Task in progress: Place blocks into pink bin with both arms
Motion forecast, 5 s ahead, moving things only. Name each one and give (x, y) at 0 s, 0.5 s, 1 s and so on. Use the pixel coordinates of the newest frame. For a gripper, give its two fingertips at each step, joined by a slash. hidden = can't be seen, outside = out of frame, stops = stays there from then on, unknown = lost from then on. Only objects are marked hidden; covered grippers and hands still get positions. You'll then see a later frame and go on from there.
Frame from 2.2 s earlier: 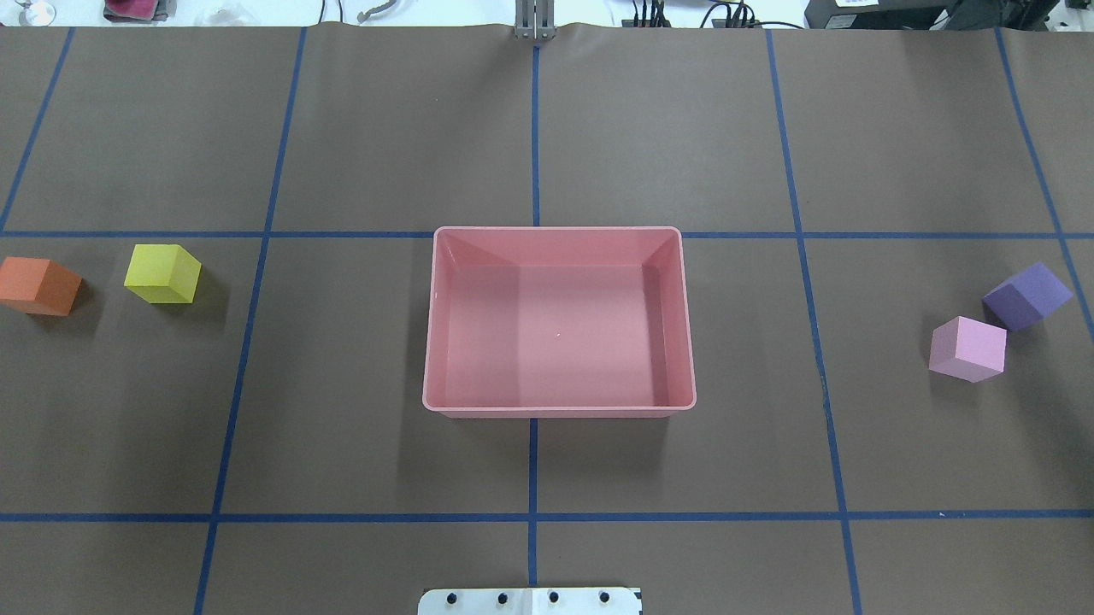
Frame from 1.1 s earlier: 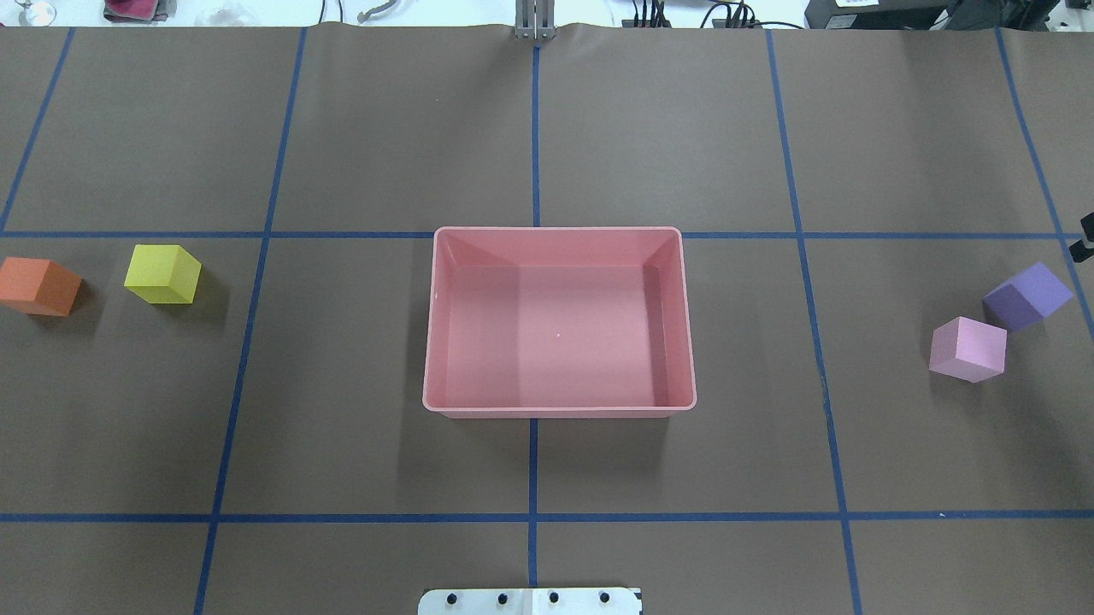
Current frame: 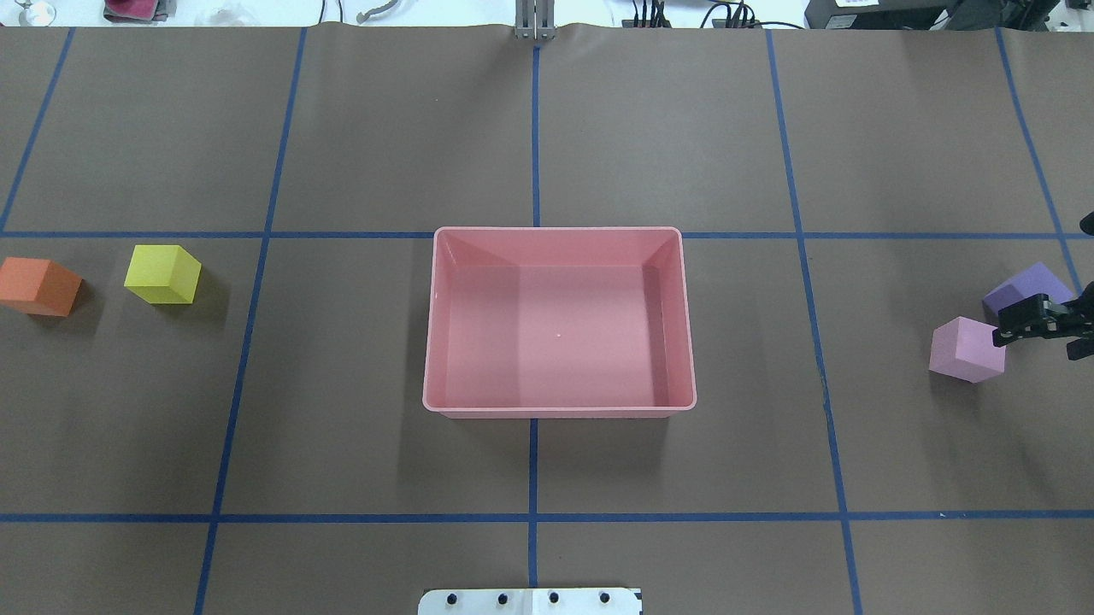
pink block: (968, 349) (968, 349) (968, 349) (968, 349) (970, 350) (910, 308) (798, 282) (673, 290) (618, 319) (604, 352) (595, 366)
robot's left gripper: outside outside outside outside outside outside (12, 256)/(77, 258) (79, 249)/(142, 252) (108, 260)/(170, 264) (128, 270)/(185, 276) (158, 272)/(195, 275)
robot's right gripper: (997, 340)/(1066, 352) (975, 345)/(1042, 360) (952, 353)/(1020, 366) (947, 354)/(1013, 366) (951, 357)/(1009, 368) (909, 323)/(953, 336) (749, 239)/(795, 256) (630, 268)/(672, 286) (593, 319)/(635, 335) (584, 336)/(637, 355) (623, 287)/(691, 316)

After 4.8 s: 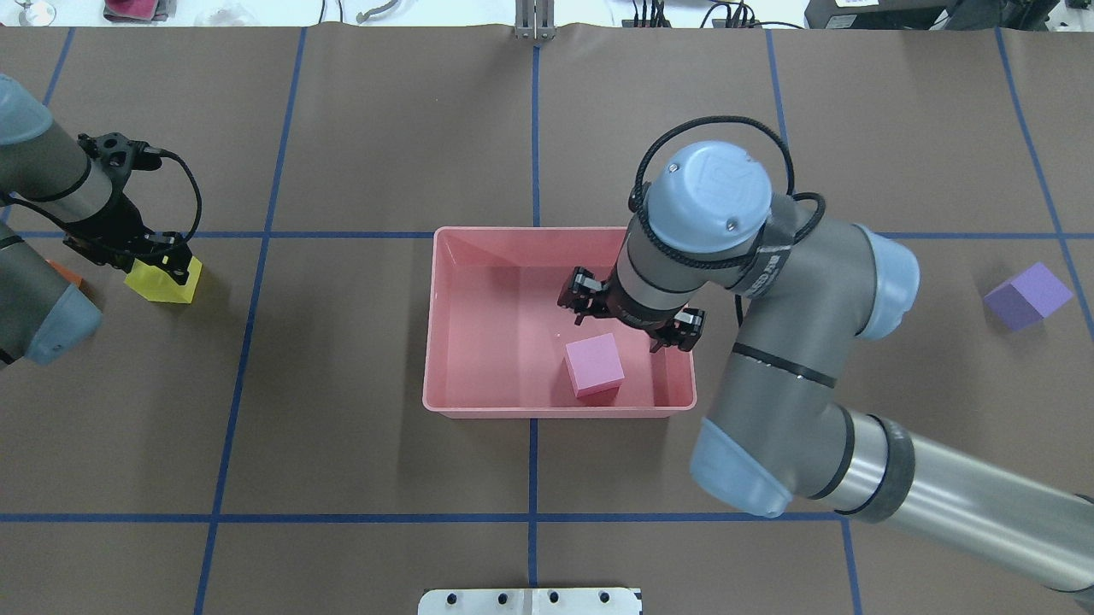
yellow block: (164, 273) (211, 253) (340, 216) (400, 268) (460, 320) (500, 355) (503, 369) (503, 379) stops
robot's left gripper: (145, 274)/(187, 278) (181, 247)/(220, 247) (339, 229)/(386, 217) (456, 337)/(501, 328) (476, 351)/(517, 344) (480, 355)/(521, 349) (480, 361)/(525, 354) (479, 364)/(529, 357) stops
robot's right gripper: (584, 321)/(652, 345) (717, 243)/(788, 271) (916, 203)/(988, 213) (1003, 221)/(1071, 221) (1006, 253)/(1067, 246) (1000, 306)/(1051, 282) (1008, 312)/(1055, 282) (1022, 302)/(1068, 269) (1023, 303)/(1068, 271) (1019, 311)/(1064, 280) (1012, 313)/(1042, 292)

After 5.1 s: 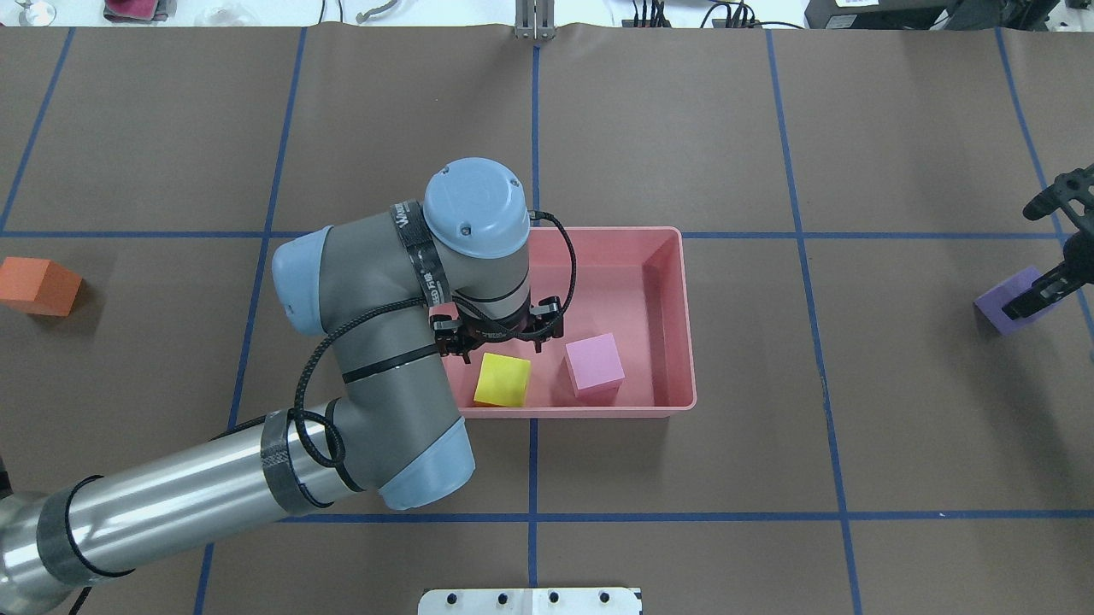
purple block: (1015, 301) (947, 260) (768, 246) (637, 276) (594, 293) (580, 301) (578, 306) (534, 315) stops
orange block: (38, 285) (38, 285) (38, 285) (38, 285) (38, 285) (38, 285) (38, 285) (38, 285) (37, 285) (37, 284) (57, 273)
robot's left gripper: (473, 354)/(534, 345) (403, 315)/(479, 302) (243, 287)/(319, 285) (103, 259)/(178, 270) outside/(64, 260) outside/(26, 282) outside/(24, 286) outside/(36, 277) outside/(50, 280) outside/(54, 280) (31, 266)/(71, 266)
robot's right gripper: (1010, 313)/(1039, 292) (945, 273)/(978, 260) (752, 243)/(793, 245) (605, 270)/(652, 276) (557, 292)/(603, 298) (555, 300)/(600, 305) (554, 303)/(600, 308) (545, 300)/(613, 307) (550, 286)/(619, 295) (643, 243)/(713, 255) (696, 220)/(767, 234)

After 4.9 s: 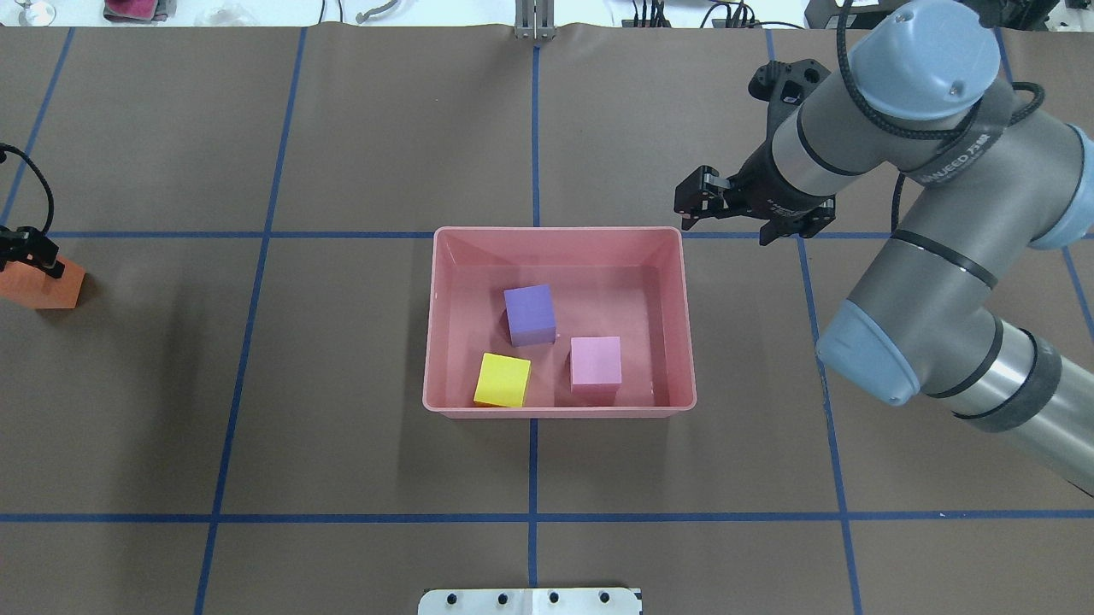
orange block: (39, 282) (147, 229) (353, 180) (428, 217) (471, 274) (483, 294) (476, 290) stops
robot's left gripper: (22, 269)/(63, 270) (127, 221)/(163, 211) (333, 176)/(372, 152) (451, 238)/(492, 218) (465, 288)/(506, 272) (460, 289)/(500, 273) (452, 283)/(495, 266) (438, 268)/(500, 242) (379, 246)/(447, 219) (148, 256)/(222, 250) outside
robot's right gripper: (688, 224)/(759, 238) (771, 219)/(843, 227) (840, 223)/(912, 223) (849, 223)/(920, 223) (850, 225)/(921, 225) (849, 224)/(920, 224) (847, 223)/(919, 223) (848, 224)/(919, 224) (866, 216)/(938, 218) (986, 211)/(1058, 213) (1072, 226)/outside

